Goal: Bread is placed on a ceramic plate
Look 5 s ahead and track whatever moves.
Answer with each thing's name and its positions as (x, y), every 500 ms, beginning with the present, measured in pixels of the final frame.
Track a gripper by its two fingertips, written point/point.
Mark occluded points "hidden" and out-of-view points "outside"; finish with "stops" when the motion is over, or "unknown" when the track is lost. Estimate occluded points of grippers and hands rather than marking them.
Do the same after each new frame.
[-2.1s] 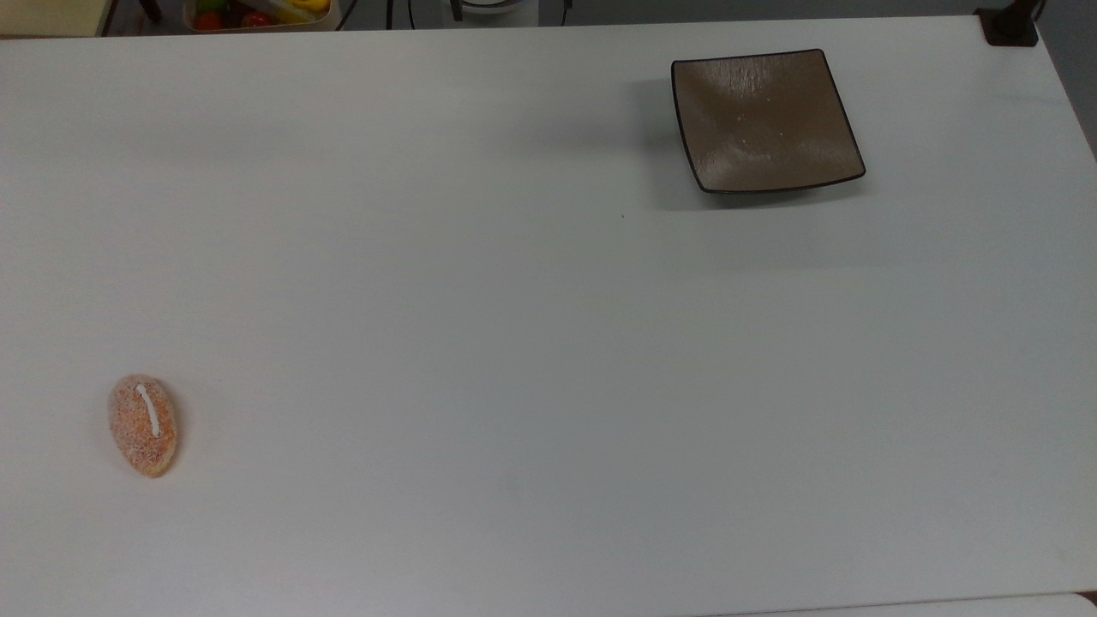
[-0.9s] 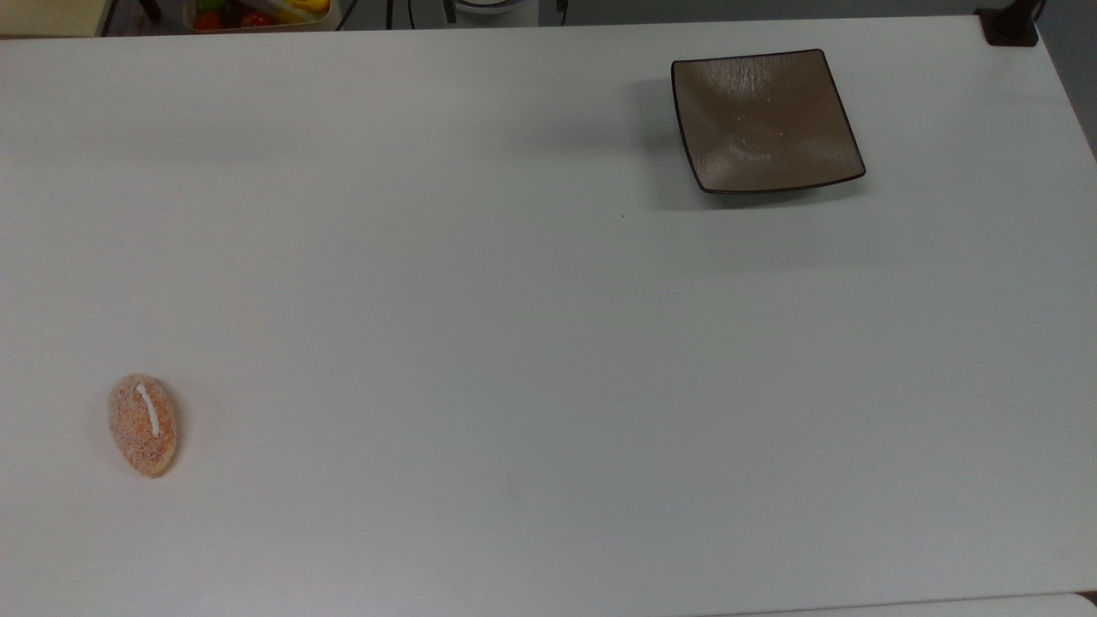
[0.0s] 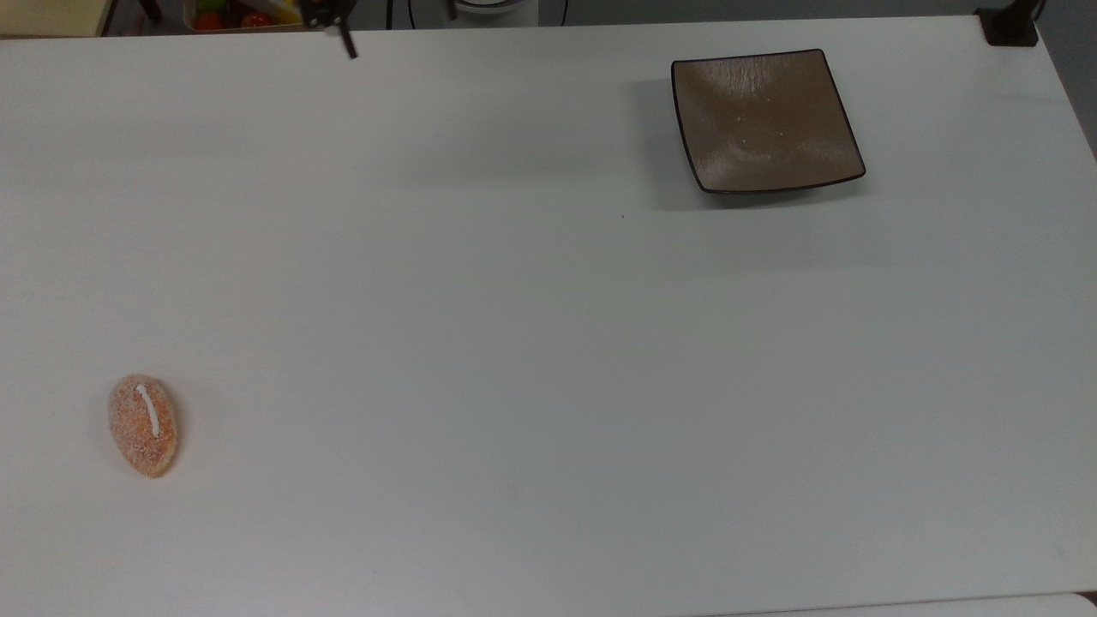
oval bread roll: (144, 425) (144, 425) (144, 425) (144, 425) (144, 425) (144, 425) (144, 426) (143, 428) (126, 423) (129, 365) (154, 289)
gripper: (357, 50)/(447, 16) (249, 142)/(347, 118) (143, 246)/(248, 234) (95, 341)/(197, 335) (93, 397)/(189, 393) (98, 416)/(190, 413) (96, 423)/(184, 421) (118, 430)/(164, 430) (111, 428)/(146, 428) (94, 383)/(131, 385) (141, 295)/(180, 297)

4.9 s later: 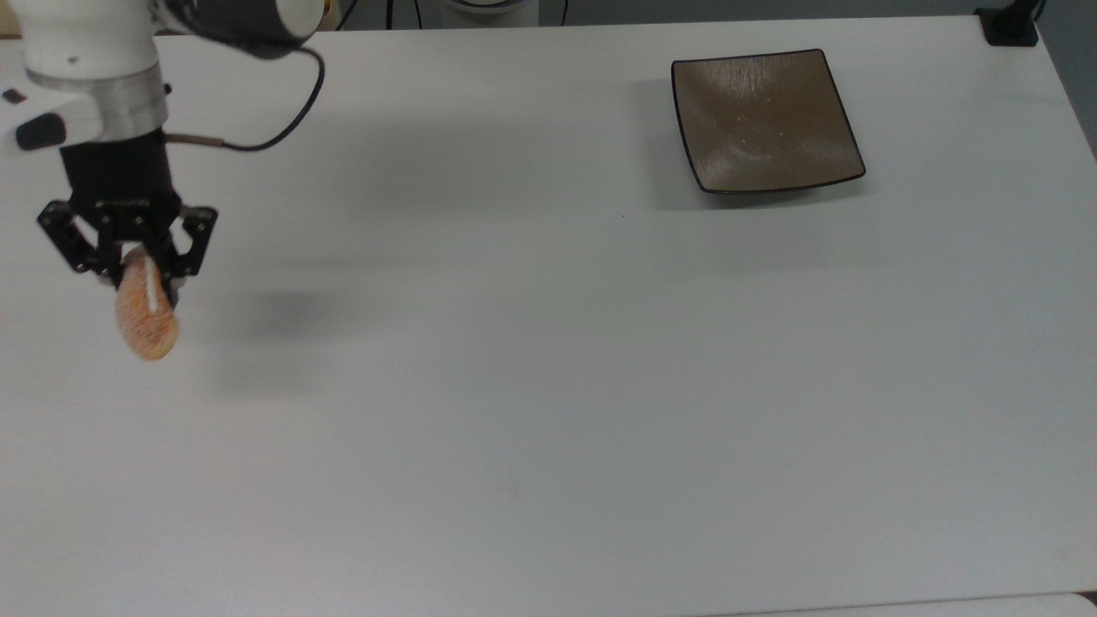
oval bread roll: (146, 303) (225, 180) (348, 94) (507, 59) (654, 26) (759, 42) (776, 101) (773, 126) stops
gripper: (131, 305)/(170, 307) (205, 181)/(243, 181) (333, 97)/(370, 94) (491, 61)/(528, 57) (647, 18)/(683, 11) (741, 40)/(774, 36) (756, 104)/(786, 104) (755, 131)/(783, 131) (744, 132)/(791, 133) (737, 128)/(803, 130) (750, 114)/(822, 116)

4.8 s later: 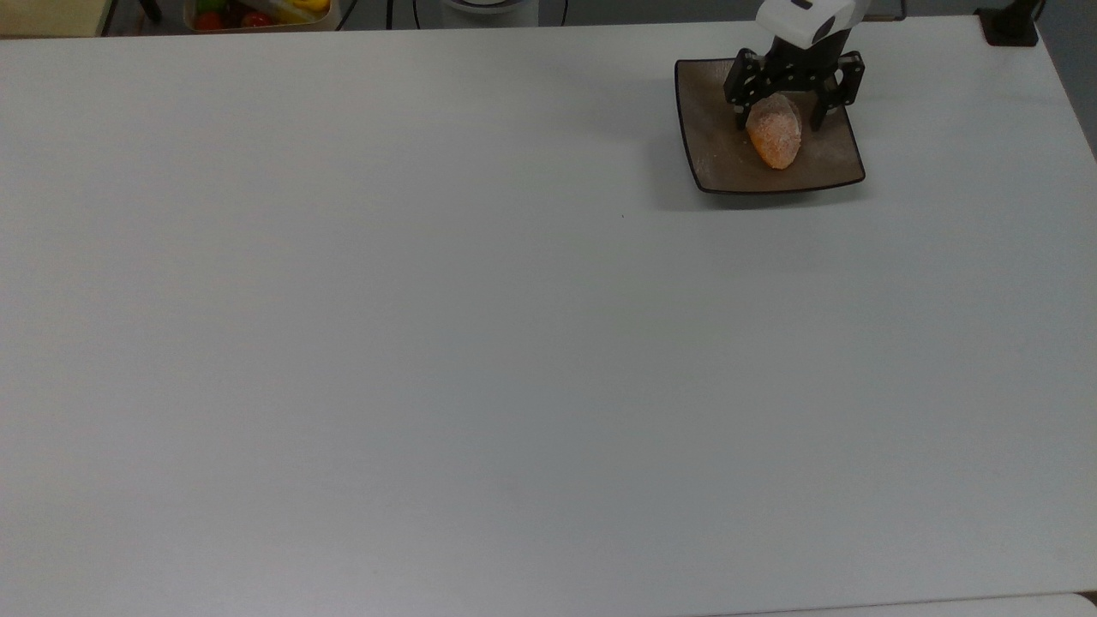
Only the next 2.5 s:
gripper: (745, 126)/(812, 127) (743, 91)/(822, 98) (726, 41)/(815, 55) outside outside (422, 27)/(519, 20)

